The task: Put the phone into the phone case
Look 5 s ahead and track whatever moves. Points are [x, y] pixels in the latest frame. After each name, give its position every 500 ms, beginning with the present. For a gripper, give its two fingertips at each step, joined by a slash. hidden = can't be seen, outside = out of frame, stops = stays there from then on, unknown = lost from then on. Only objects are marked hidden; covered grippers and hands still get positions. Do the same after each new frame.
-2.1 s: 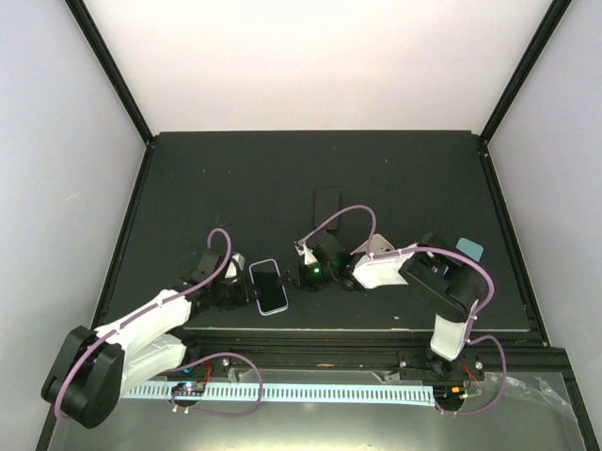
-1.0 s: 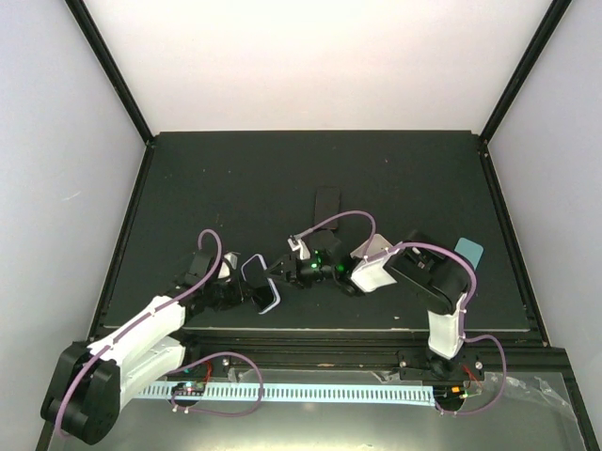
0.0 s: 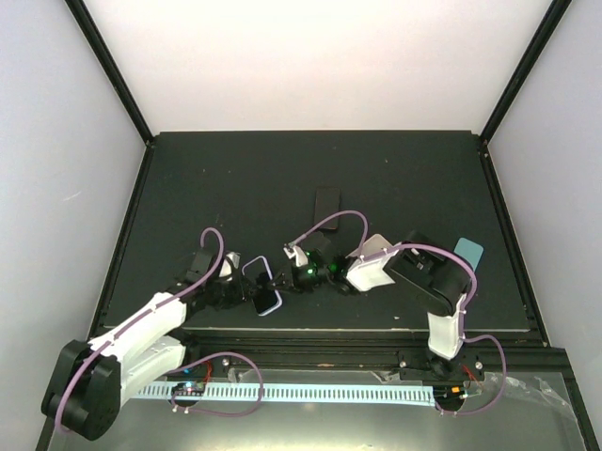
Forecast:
phone in lavender case: [262, 286] [276, 263] [274, 257] [266, 246] [258, 236] [251, 227] [249, 233] stops
left gripper: [256, 288]/[253, 294] [275, 275]/[272, 279] [276, 273]/[273, 275] [267, 260]/[263, 264] [258, 247]/[254, 252] [250, 237]/[245, 242] [249, 233]/[241, 249] [247, 230]/[238, 252] [259, 236]/[251, 254] [305, 241]/[296, 251] [337, 251]/[330, 258]
right gripper: [268, 283]/[276, 287] [284, 264]/[288, 267] [284, 259]/[287, 263] [297, 257]/[301, 264] [309, 254]/[316, 264] [322, 251]/[331, 264] [348, 250]/[360, 261] [391, 249]/[408, 263] [435, 243]/[456, 264] [447, 237]/[471, 260] [447, 235]/[473, 258]

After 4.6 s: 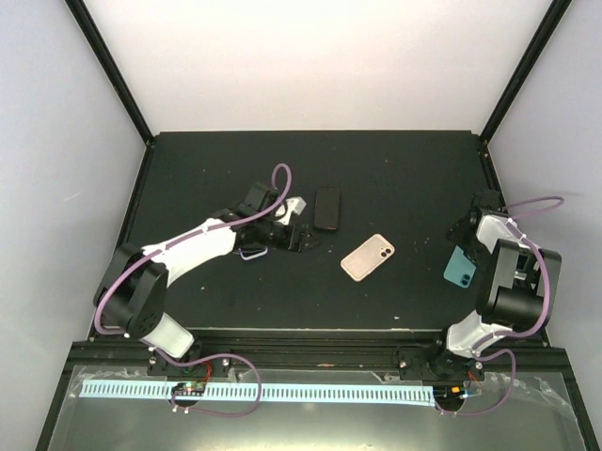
pink phone case: [368, 257] [368, 257] [369, 257] [369, 257] [357, 261] [334, 267] [312, 273] stops
teal phone: [464, 262] [463, 262] [460, 260] [453, 257] [429, 256] [395, 256] [364, 256] [345, 251] [329, 246] [323, 243] [320, 244]
left gripper: [319, 242]/[310, 250] [343, 253]/[337, 260] [355, 264]/[348, 271] [354, 259]/[345, 271] [340, 262]/[331, 276] [317, 271]/[310, 285] [296, 278]/[291, 293] [292, 238]/[288, 251] [292, 216]/[288, 225] [300, 223]/[297, 230] [302, 225]/[298, 233]
right gripper: [448, 235]/[473, 258] [447, 236]/[473, 258] [446, 237]/[472, 257] [440, 237]/[467, 257] [415, 241]/[443, 256] [382, 248]/[409, 254] [351, 254]/[377, 252] [331, 250]/[347, 257] [316, 247]/[325, 261] [312, 246]/[323, 262] [309, 247]/[321, 263]

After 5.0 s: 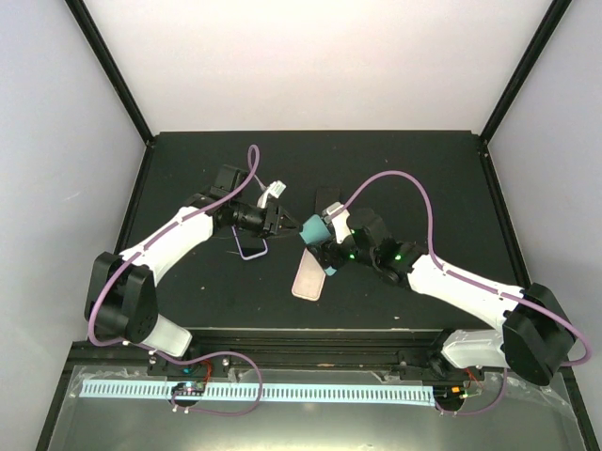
left gripper: [302, 225]/[298, 233] [304, 228]/[300, 234] [301, 230]/[298, 234] [296, 229]/[294, 233] [303, 240]/[301, 243] [309, 250]/[307, 252] [309, 252]/[306, 254] [307, 250]/[305, 254] [306, 250]/[305, 256] [295, 239]/[303, 256] [289, 248]/[297, 258]
right gripper: [309, 247]/[321, 263] [308, 247]/[321, 263] [305, 250]/[319, 265] [324, 214]/[329, 234] [325, 221]/[332, 238] [325, 233]/[332, 247] [325, 240]/[330, 252] [322, 245]/[326, 256] [321, 248]/[326, 257] [326, 255]/[329, 262] [333, 265]/[335, 272]

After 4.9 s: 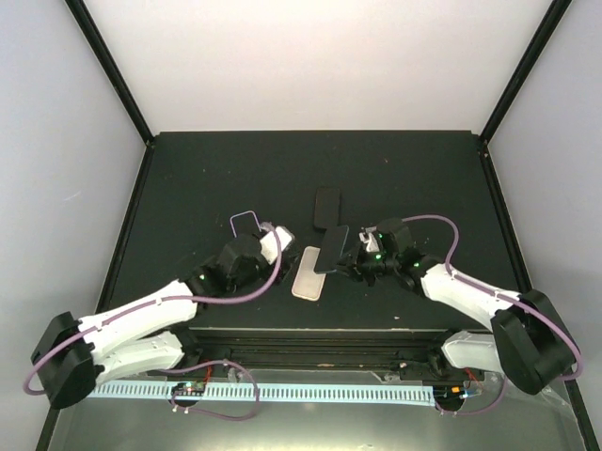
teal phone: [331, 249] [322, 259] [315, 268] [311, 270] [311, 272] [316, 277] [319, 275] [321, 274] [316, 274] [309, 273] [303, 274]
left gripper: [288, 246]/[297, 256] [294, 260]/[296, 269] [299, 272]/[295, 279] [299, 278]/[295, 284] [298, 282]/[294, 286] [301, 285]/[298, 290] [303, 278]/[299, 284] [304, 272]/[301, 279] [302, 271]/[299, 277] [298, 276]/[295, 282] [294, 281]/[292, 287]
right gripper: [334, 264]/[336, 271] [328, 273]/[331, 279] [322, 280]/[325, 286] [317, 282]/[321, 289] [316, 284]/[321, 291] [320, 284]/[326, 292] [327, 275]/[332, 282] [327, 267]/[335, 275] [321, 264]/[329, 272] [314, 262]/[323, 270] [307, 258]/[316, 267]

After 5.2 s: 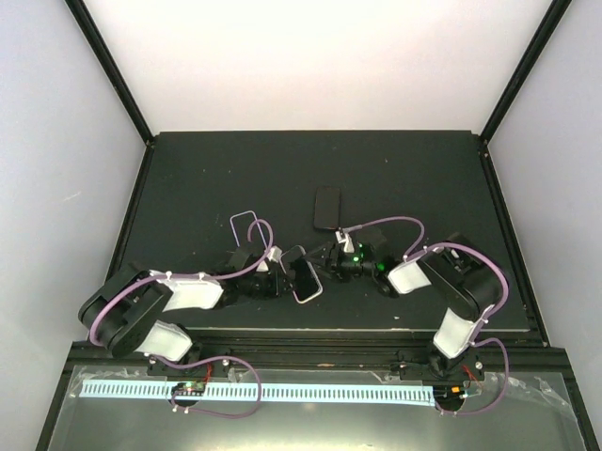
pink phone case: [301, 274] [298, 275] [295, 276] [295, 273] [294, 264] [290, 253] [291, 256] [292, 269] [293, 273] [293, 271] [289, 262]
teal phone: [301, 274] [297, 274] [295, 275] [295, 273] [294, 264] [290, 253] [291, 256] [292, 269] [293, 273] [293, 271] [289, 262]
left gripper: [293, 283]/[291, 288] [291, 286]/[289, 291] [289, 287]/[287, 291] [287, 281]/[285, 286] [283, 269]/[280, 275] [282, 261]/[279, 265] [282, 263]/[279, 266] [282, 275]/[279, 278] [282, 280]/[280, 283] [283, 277]/[280, 280] [280, 269]/[277, 272]
right gripper: [305, 256]/[314, 267] [299, 266]/[309, 273] [303, 272]/[309, 276] [305, 269]/[310, 274] [307, 262]/[310, 267] [300, 258]/[303, 261] [298, 258]/[301, 261] [296, 250]/[299, 253] [297, 247]/[300, 250] [298, 250]/[301, 253] [297, 262]/[300, 265]

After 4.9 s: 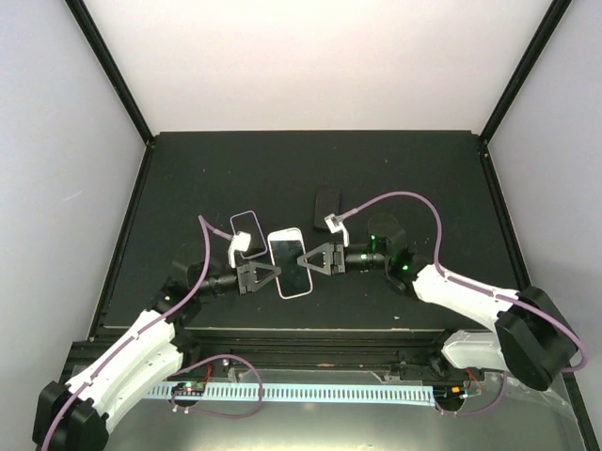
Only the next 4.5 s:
left gripper: [280, 270]/[277, 272] [278, 265]/[276, 269] [276, 261]/[273, 265] [275, 256]/[270, 266] [269, 258]/[264, 273] [265, 262]/[260, 279] [264, 260]/[258, 277] [255, 243]/[247, 264] [237, 232]/[229, 258] [237, 236]/[229, 261]
right gripper: [297, 260]/[300, 263] [298, 271]/[301, 273] [300, 273]/[303, 276] [300, 274]/[304, 278] [301, 267]/[304, 272] [302, 258]/[307, 265] [303, 252]/[313, 261] [316, 232]/[327, 250] [351, 218]/[364, 247] [361, 223]/[371, 252]

